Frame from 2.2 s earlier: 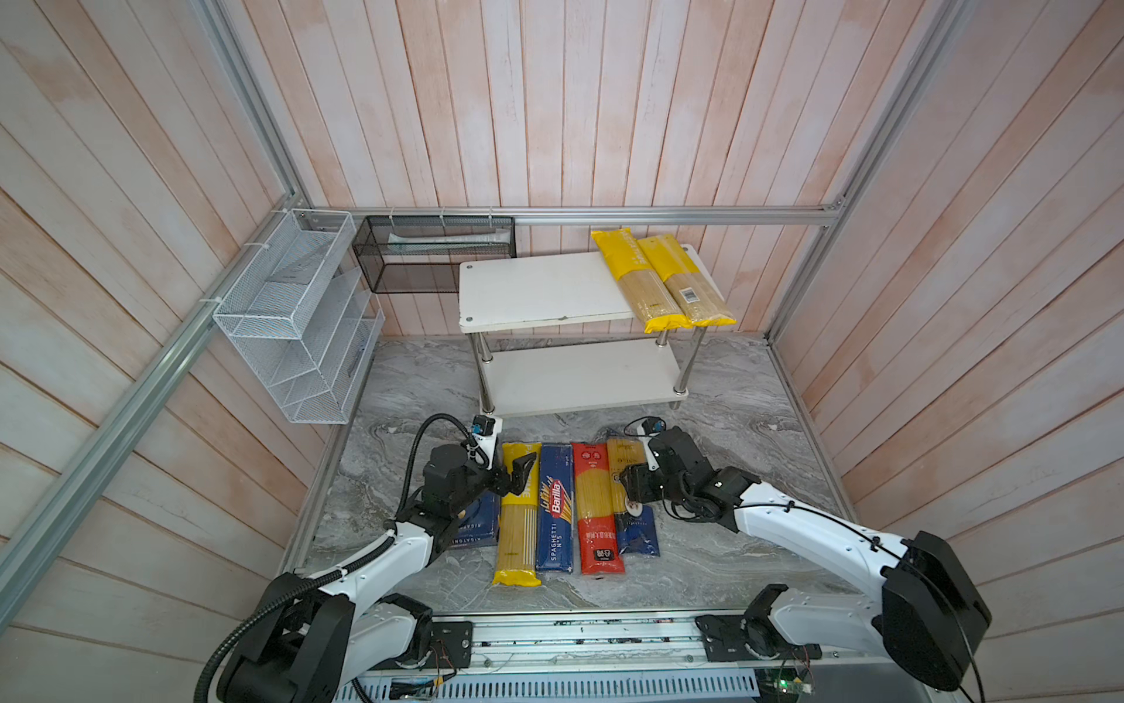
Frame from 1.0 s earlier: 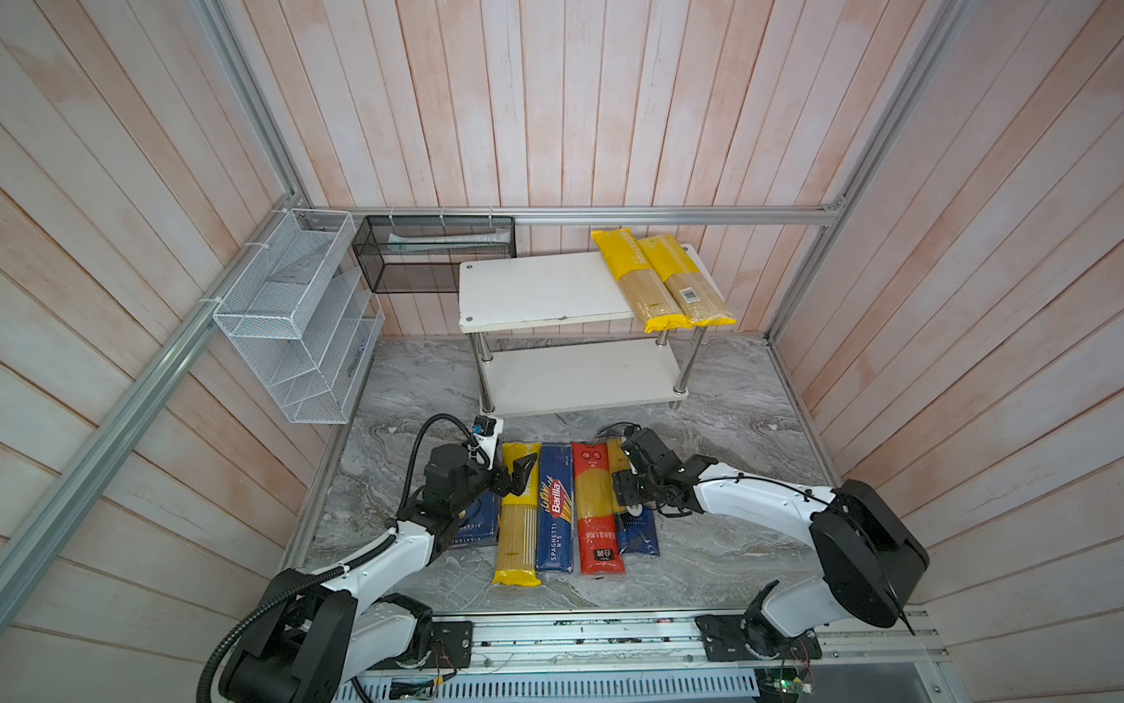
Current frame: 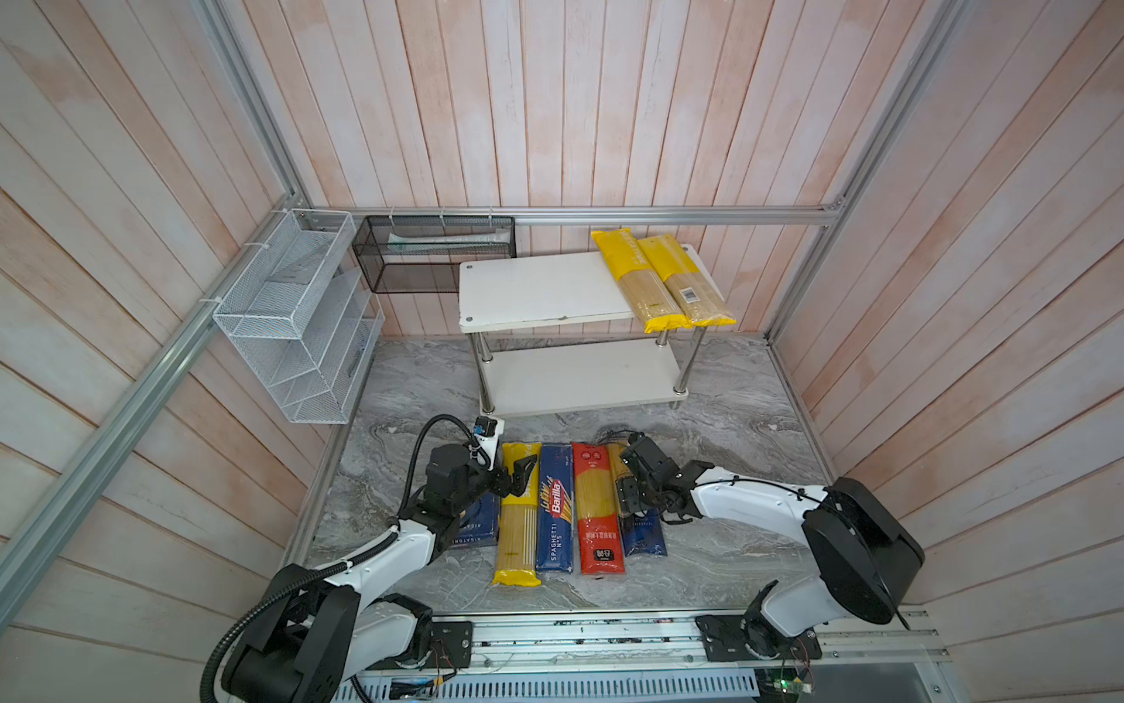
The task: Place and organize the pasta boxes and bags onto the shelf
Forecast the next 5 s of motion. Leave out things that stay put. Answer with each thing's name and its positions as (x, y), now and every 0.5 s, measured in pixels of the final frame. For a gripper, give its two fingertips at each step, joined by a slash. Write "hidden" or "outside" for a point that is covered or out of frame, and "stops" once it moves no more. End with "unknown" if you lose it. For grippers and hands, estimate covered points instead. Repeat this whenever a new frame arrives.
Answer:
blue and yellow spaghetti bag: (636, 494) (643, 493) (646, 492) (646, 492) (647, 492) (648, 489) (648, 487) (655, 483) (651, 472) (644, 463) (624, 442)
robot's right gripper: (622, 494)/(653, 488) (627, 484)/(662, 477) (626, 498)/(663, 490) (630, 500)/(667, 493) (630, 497)/(663, 492) (636, 493)/(655, 491) (637, 489)/(651, 488) (646, 487)/(658, 485) (643, 475)/(654, 472) (639, 469)/(649, 466) (618, 444)/(628, 439)

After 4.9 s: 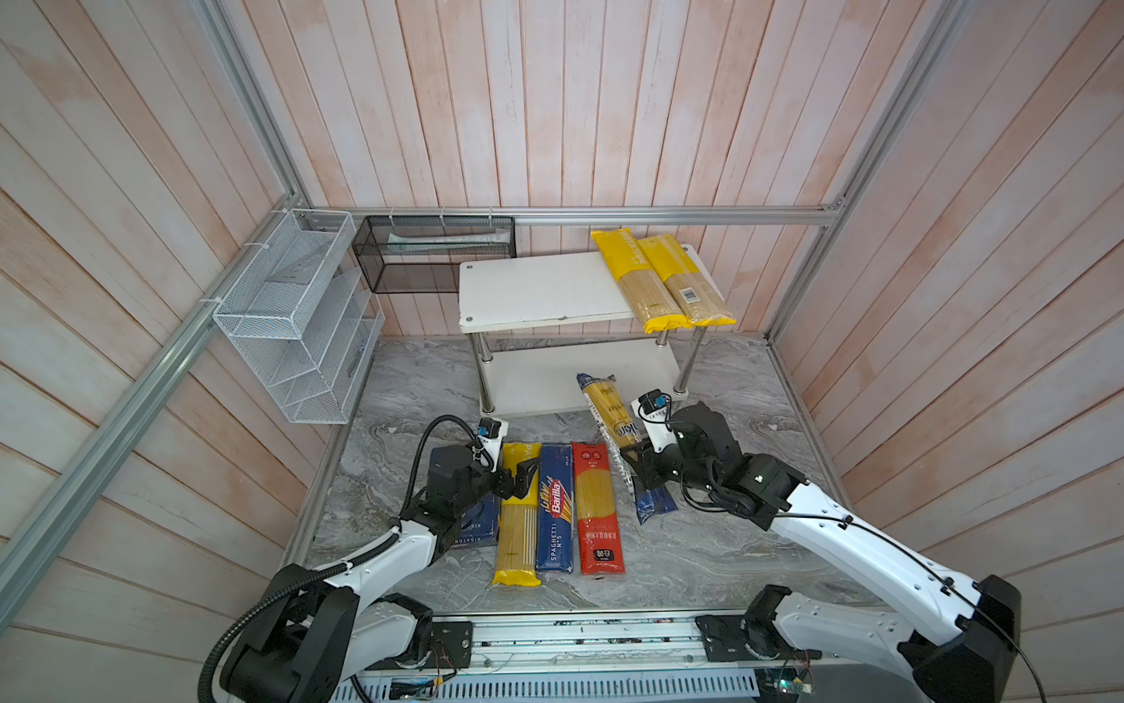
blue and yellow spaghetti bag: (625, 446) (616, 426) (611, 392) (608, 344) (609, 306) (608, 272) (602, 262) (603, 260) (604, 259) (602, 258) (594, 283)
robot's right gripper: (622, 450)/(631, 446) (613, 435)/(622, 430) (607, 396)/(617, 392) (603, 355)/(614, 350) (605, 315)/(616, 311) (603, 279)/(614, 276) (596, 272)/(607, 269) (601, 265)/(611, 264) (599, 261)/(608, 260) (598, 259)/(609, 258) (598, 251)/(615, 249)

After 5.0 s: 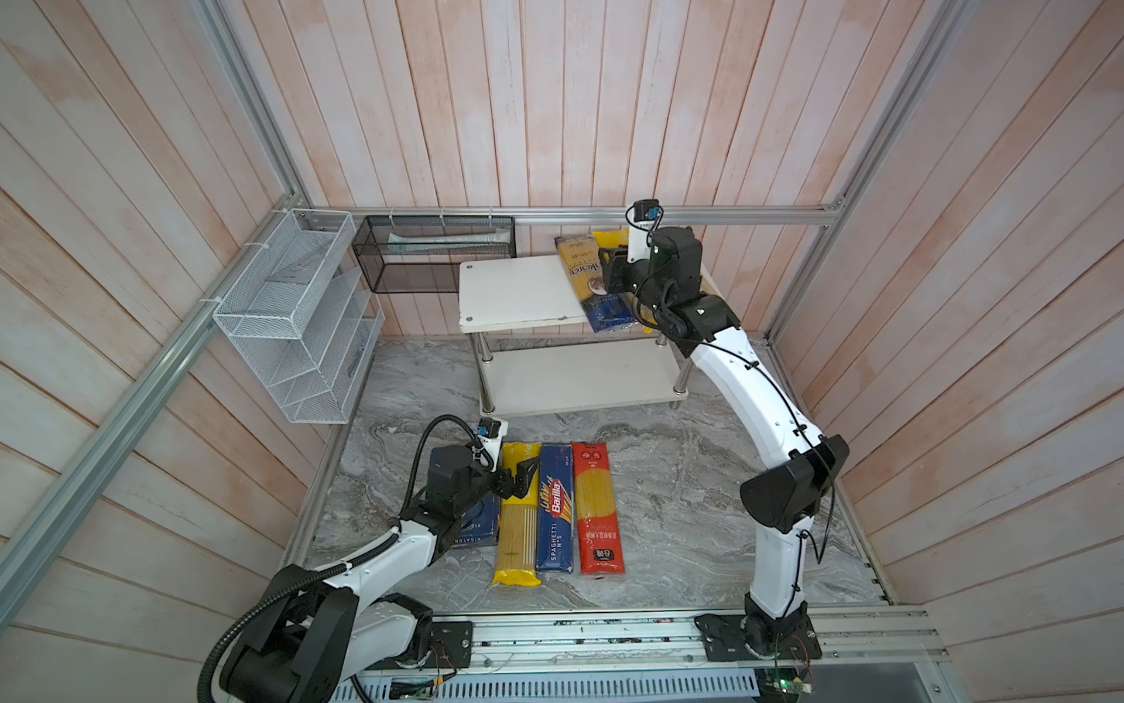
robot's left gripper: (503, 443)/(539, 459) (503, 442)/(539, 459) (502, 441)/(538, 458) (501, 440)/(538, 456) (499, 440)/(536, 456) (498, 441)/(536, 457) (487, 436)/(527, 451) (471, 441)/(512, 452) stops
robot's right gripper: (598, 251)/(615, 249) (596, 272)/(619, 264) (603, 312)/(627, 304) (601, 317)/(625, 308) (599, 331)/(625, 321) (608, 395)/(631, 380) (608, 473)/(630, 461) (602, 482)/(629, 477) (591, 503)/(618, 499) (582, 514)/(611, 508) (584, 511)/(617, 501)

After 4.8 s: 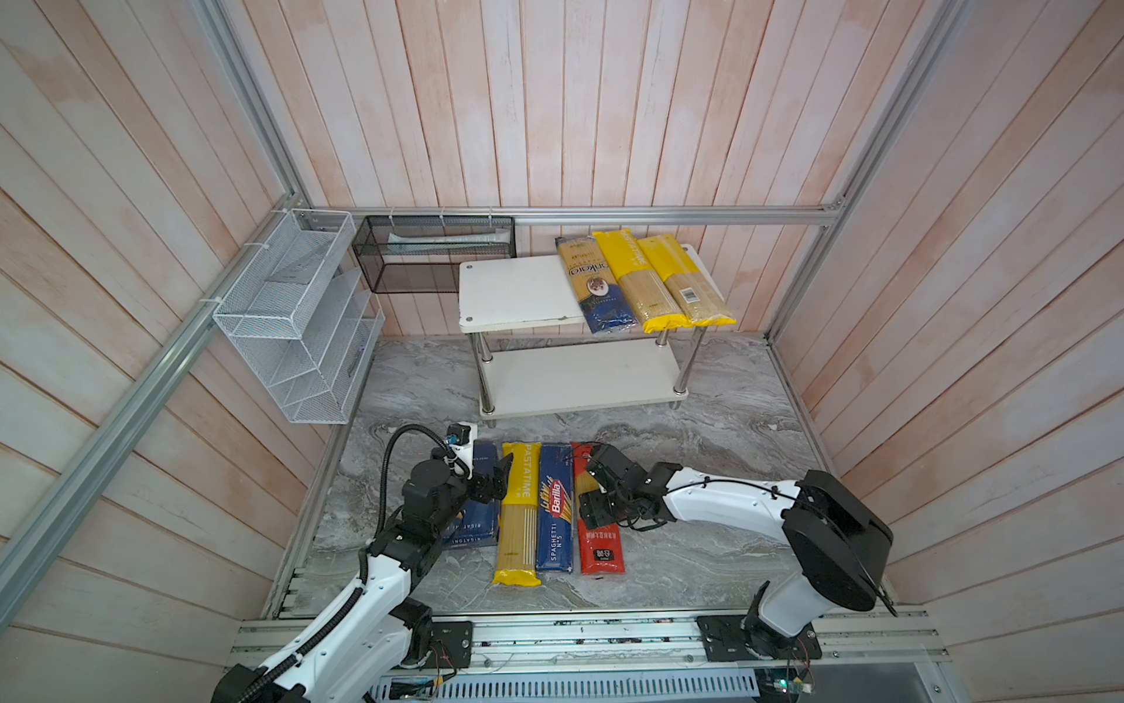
robot's right gripper: (582, 513)/(614, 505) (588, 512)/(622, 502) (601, 496)/(637, 485) (589, 520)/(625, 503) (589, 519)/(627, 505) (582, 516)/(620, 503) (579, 515)/(616, 501) (583, 511)/(611, 501) (586, 509)/(608, 501) (593, 506)/(610, 501) (604, 499)/(609, 498)

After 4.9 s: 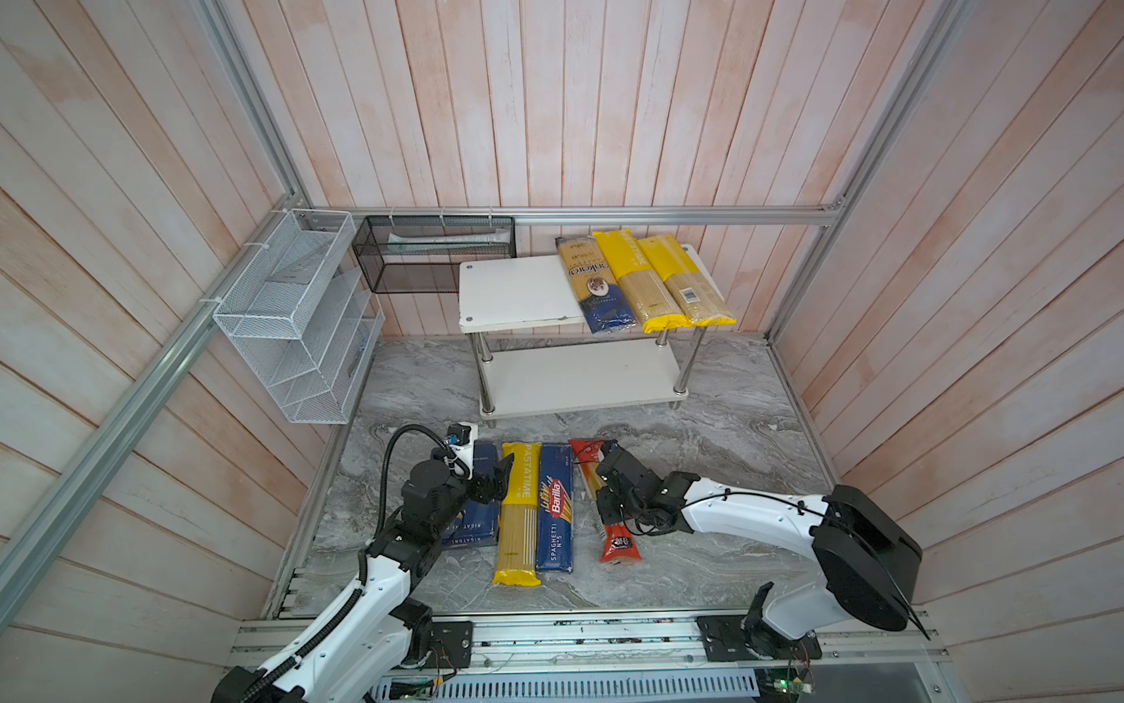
red spaghetti bag: (604, 499) (609, 490) (583, 446) (563, 415) (547, 406) (532, 400) (521, 409) (515, 388) (521, 342) (532, 290) (543, 285)
robot's right gripper: (602, 500)/(608, 498) (608, 488)/(613, 487) (586, 446)/(590, 445) (567, 417)/(570, 415) (555, 396)/(558, 394) (540, 395)/(543, 393) (525, 412)/(527, 410) (521, 388)/(524, 386) (518, 346)/(521, 343) (534, 292)/(538, 290) (540, 284)/(544, 283)

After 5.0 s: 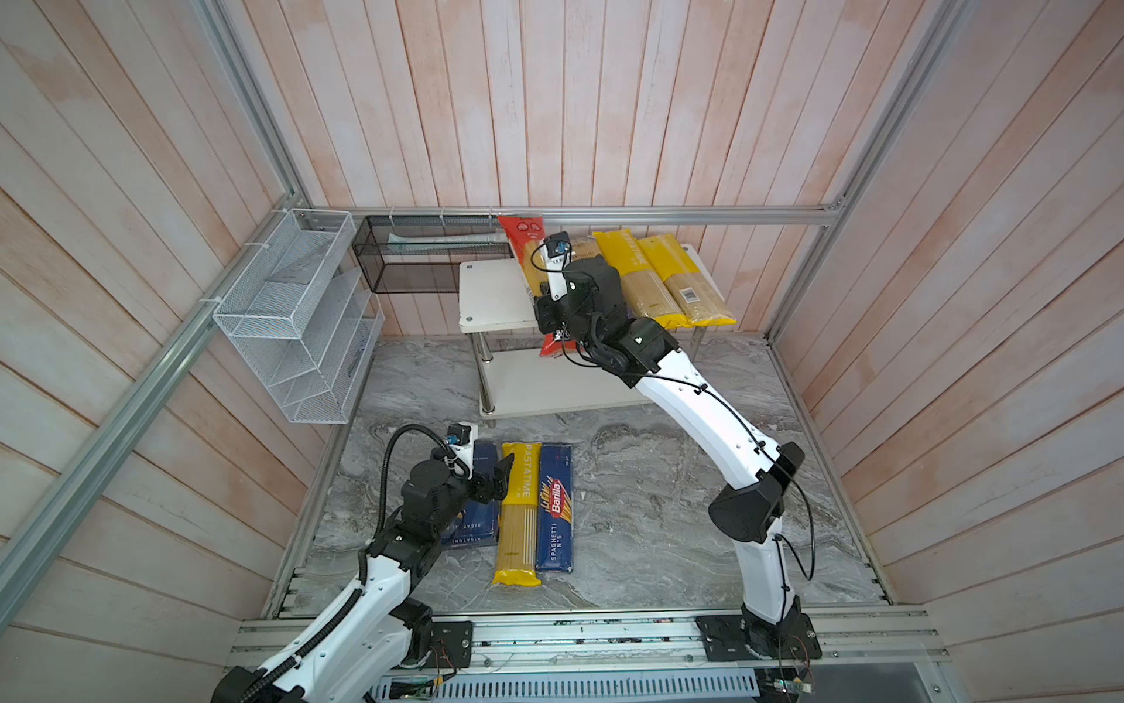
robot's right gripper: (540, 284)/(544, 283) (549, 276)/(553, 275) (552, 269)/(556, 269) (554, 259)/(562, 259) (538, 262)/(551, 260) (566, 325)/(578, 316) (551, 365)/(560, 355) (545, 358)/(554, 348) (535, 365)/(543, 355) (521, 354)/(529, 344) (511, 361)/(518, 351)

